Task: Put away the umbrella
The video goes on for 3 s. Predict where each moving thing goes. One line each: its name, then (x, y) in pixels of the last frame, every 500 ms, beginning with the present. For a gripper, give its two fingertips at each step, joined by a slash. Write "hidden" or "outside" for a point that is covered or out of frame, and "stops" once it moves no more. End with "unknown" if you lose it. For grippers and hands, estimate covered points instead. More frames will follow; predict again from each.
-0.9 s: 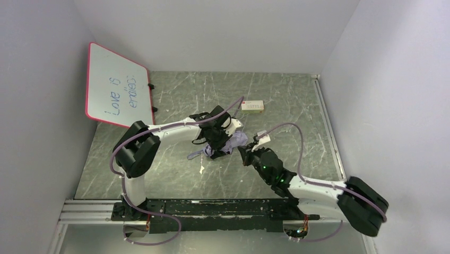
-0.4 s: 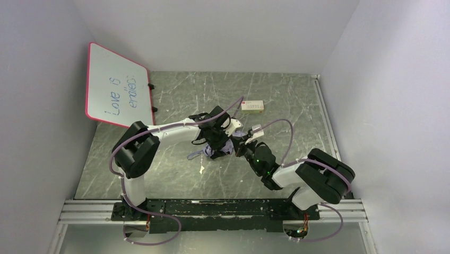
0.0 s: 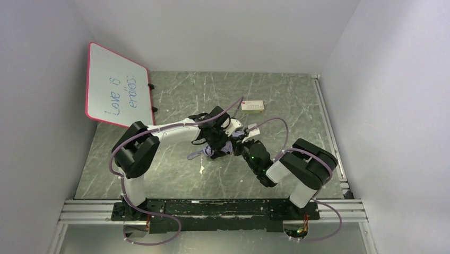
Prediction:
robot's left gripper: (219, 150)/(220, 152) (219, 150)/(220, 152) (219, 148)/(221, 152) (217, 146)/(223, 155) (200, 112)/(216, 124) (148, 104)/(171, 104) (126, 123)/(150, 119)
robot's right gripper: (230, 136)/(230, 136) (230, 136)/(230, 136) (234, 132)/(236, 132) (245, 133)/(253, 132) (246, 124)/(267, 124) (252, 122)/(274, 123) (268, 120)/(290, 123)

